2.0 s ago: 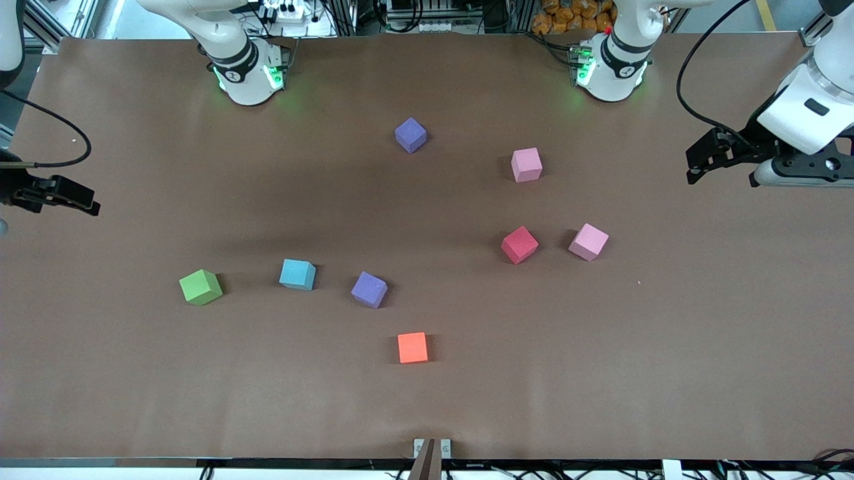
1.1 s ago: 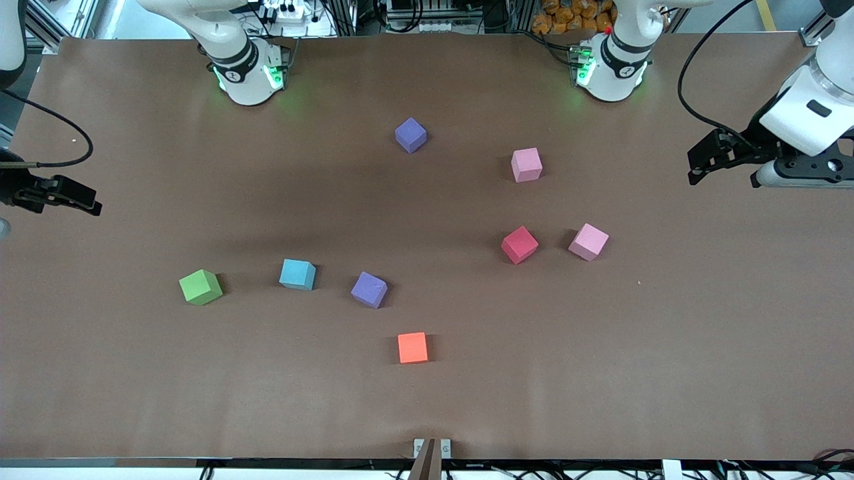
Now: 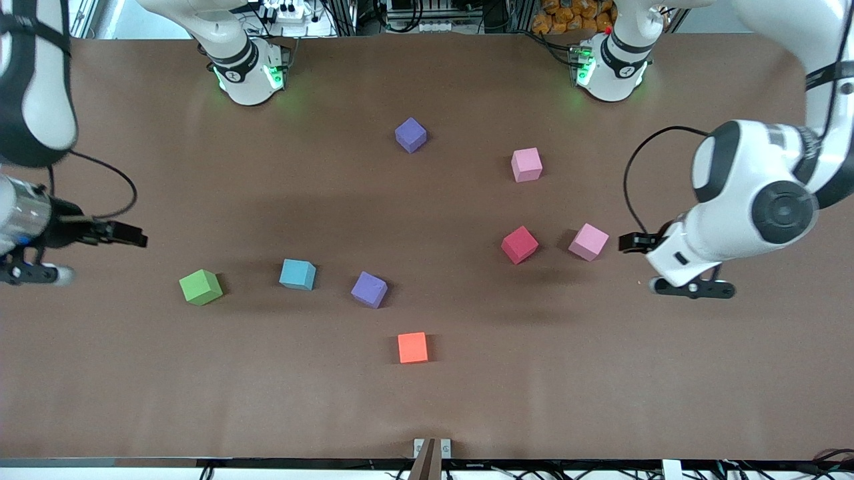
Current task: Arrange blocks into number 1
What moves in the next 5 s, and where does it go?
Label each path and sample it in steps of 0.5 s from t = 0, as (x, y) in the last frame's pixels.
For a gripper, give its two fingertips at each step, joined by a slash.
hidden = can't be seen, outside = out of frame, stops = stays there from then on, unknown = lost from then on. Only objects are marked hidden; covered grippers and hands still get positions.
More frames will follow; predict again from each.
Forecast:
green cube: (200, 287) (200, 287) (200, 287) (200, 287) (200, 287) (200, 287) (201, 287) (202, 288) (203, 291) (210, 284) (220, 274)
robot's left gripper: (629, 249)/(674, 252) (593, 242)/(636, 246) (512, 211)/(553, 211) (427, 169)/(461, 158) (396, 155)/(421, 133) (396, 129)/(418, 107) (406, 142)/(424, 118) (401, 156)/(419, 132) stops
robot's right gripper: (99, 239)/(143, 241) (134, 279)/(173, 270) (160, 294)/(195, 280) (170, 295)/(204, 281) (180, 295)/(213, 281) (183, 296)/(215, 281) (187, 296)/(219, 281) (194, 294)/(214, 285) (187, 300)/(209, 294) (207, 282)/(229, 281) (213, 275)/(234, 276)

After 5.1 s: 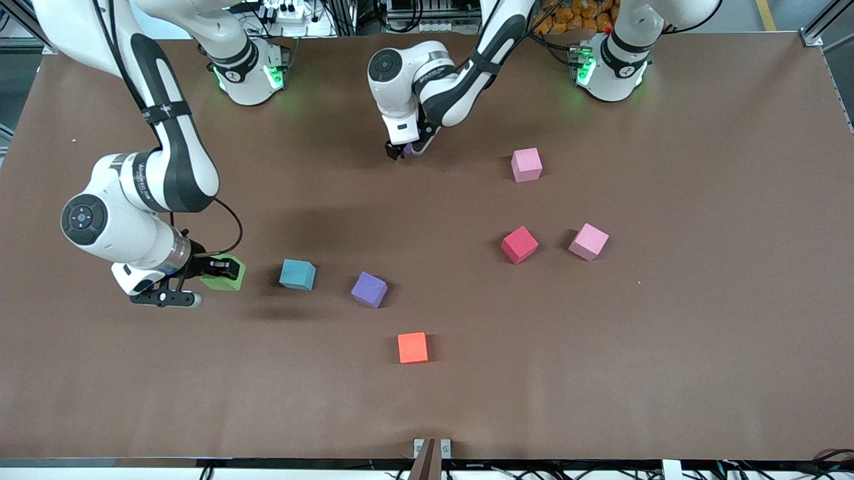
green cube: (223, 272) (223, 272) (223, 272) (223, 272) (217, 273) (216, 273) (216, 273) (218, 273) (222, 272) (245, 268) (301, 252)
blue-violet cube: (411, 137) (412, 137) (412, 136) (401, 140) (393, 151) (390, 159) (390, 167) stops
robot's left gripper: (400, 155)/(418, 130) (392, 141)/(412, 117) (398, 140)/(410, 125) (389, 136)/(407, 129) (387, 145)/(406, 144) (381, 155)/(399, 154) (379, 163)/(398, 160) (375, 163)/(401, 159) (369, 158)/(402, 151) (400, 203)/(435, 188) (473, 265)/(503, 241)
robot's right gripper: (213, 275)/(235, 276) (213, 274)/(235, 275) (213, 274)/(235, 275) (213, 275)/(234, 276) (206, 275)/(228, 277) (206, 275)/(228, 277) (206, 275)/(228, 277) (208, 275)/(230, 277) (209, 275)/(231, 277) (232, 270)/(254, 273) (282, 256)/(304, 258)

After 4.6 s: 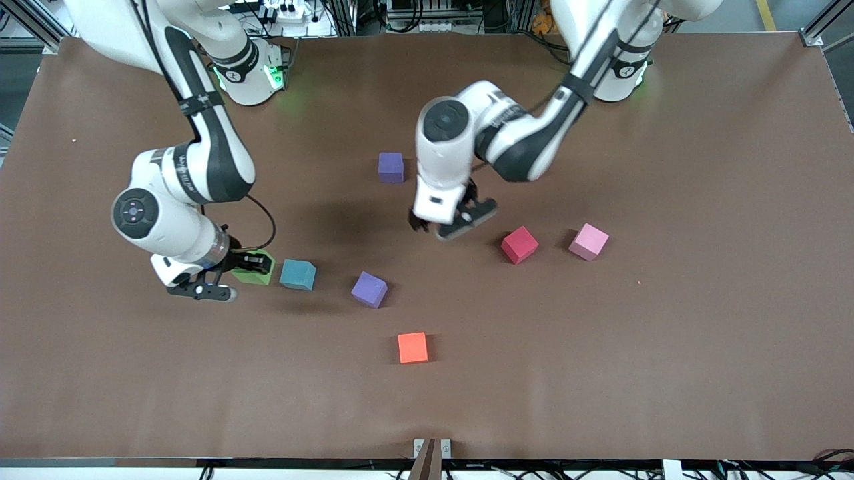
green cube: (254, 267) (320, 247) (372, 226) (385, 204) (392, 188) (392, 184) stops
robot's left gripper: (422, 226)/(456, 208) (487, 273)/(517, 248) (500, 279)/(528, 253) (500, 279)/(527, 253) (500, 279)/(527, 253) (498, 278)/(525, 252) (497, 278)/(523, 250) (503, 281)/(526, 251) (517, 273)/(539, 244) (511, 263)/(533, 236) (506, 256)/(529, 230)
robot's right gripper: (242, 268)/(265, 270) (302, 251)/(324, 253) (364, 224)/(385, 226) (373, 199)/(394, 199) (385, 183)/(405, 183) (384, 181)/(404, 181) (380, 181)/(404, 181) (370, 182)/(404, 183) (335, 209)/(372, 211) (313, 241)/(353, 246) (313, 266)/(353, 272)

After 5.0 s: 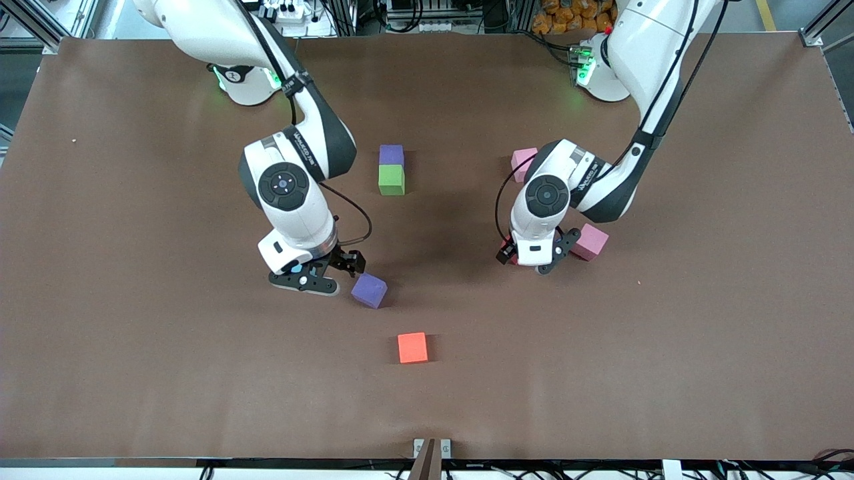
red cube: (519, 244) (521, 246) (522, 247) (522, 247) hidden hidden (401, 132) (393, 116) (394, 124) (394, 132) (394, 135)
robot's left gripper: (506, 256)/(529, 230) (508, 251)/(531, 226) (506, 252)/(530, 228) (508, 250)/(527, 230) (495, 242)/(511, 228) (424, 178)/(443, 168) (382, 125)/(402, 120) (381, 104)/(400, 101) (383, 120)/(402, 118) (382, 128)/(401, 127) (384, 135)/(403, 134)
robot's right gripper: (313, 267)/(352, 273) (306, 281)/(345, 285) (277, 304)/(316, 311) (264, 309)/(303, 313) (264, 308)/(303, 312) (256, 306)/(295, 311) (254, 298)/(292, 303) (255, 296)/(292, 301) (254, 297)/(292, 302) (258, 295)/(295, 300) (270, 288)/(307, 288)

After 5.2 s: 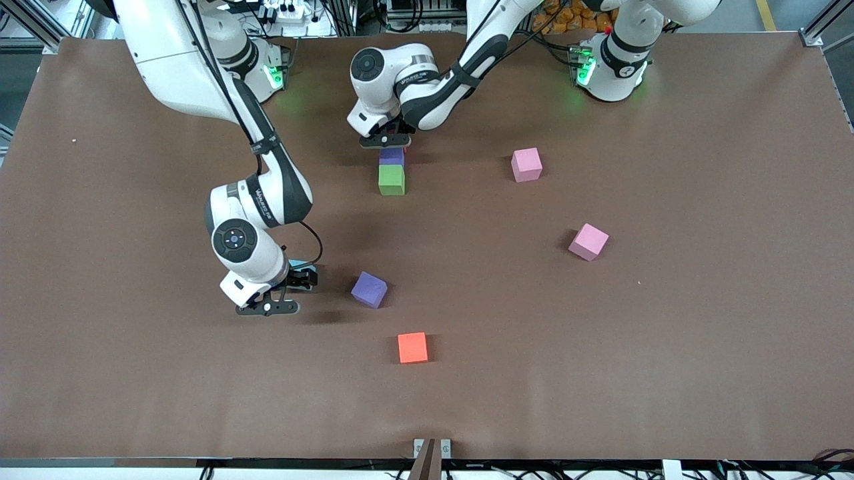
cyan cube: (298, 275) (300, 276) (301, 276) (305, 275) (332, 252) (375, 214) (386, 203) hidden (391, 197) stops
robot's left gripper: (384, 136)/(403, 135) (377, 140)/(408, 139) (375, 130)/(407, 128) (388, 147)/(422, 140) (479, 237)/(510, 216) (544, 253)/(569, 227) (547, 248)/(572, 223) (533, 235)/(559, 212) (500, 180)/(531, 165) (506, 170)/(538, 159) (510, 167)/(541, 157)
robot's right gripper: (270, 287)/(307, 285) (281, 282)/(316, 281) (285, 281)/(315, 280) (293, 283)/(316, 283) (316, 256)/(339, 257) (374, 212)/(396, 213) (373, 207)/(395, 207) (381, 204)/(403, 204) (374, 207)/(406, 208) (346, 221)/(380, 226) (299, 247)/(333, 253)

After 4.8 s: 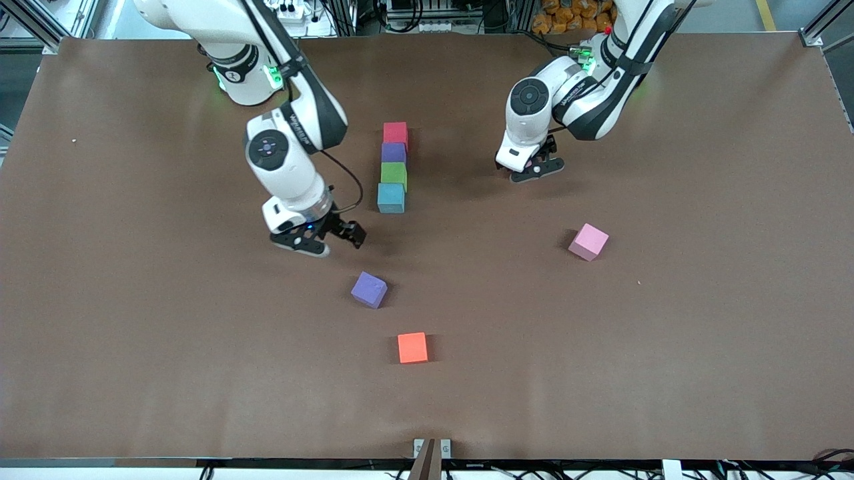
pink cube: hidden hidden (523, 186) (483, 216) (447, 229) (429, 231) (418, 233) (409, 230) (400, 228) (393, 228) (390, 227)
robot's left gripper: (508, 168)/(540, 158) (512, 168)/(541, 158) (503, 190)/(524, 185) (456, 217)/(478, 213) (430, 224)/(451, 219) (410, 230)/(431, 226) (401, 237)/(422, 233) (390, 233)/(411, 229) (383, 228)/(404, 225) (378, 228)/(399, 225) (373, 225)/(399, 221)
robot's right gripper: (323, 238)/(356, 245) (245, 253)/(284, 256) (181, 250)/(230, 250) (128, 244)/(176, 244) (80, 213)/(131, 214) (58, 206)/(112, 206) stops

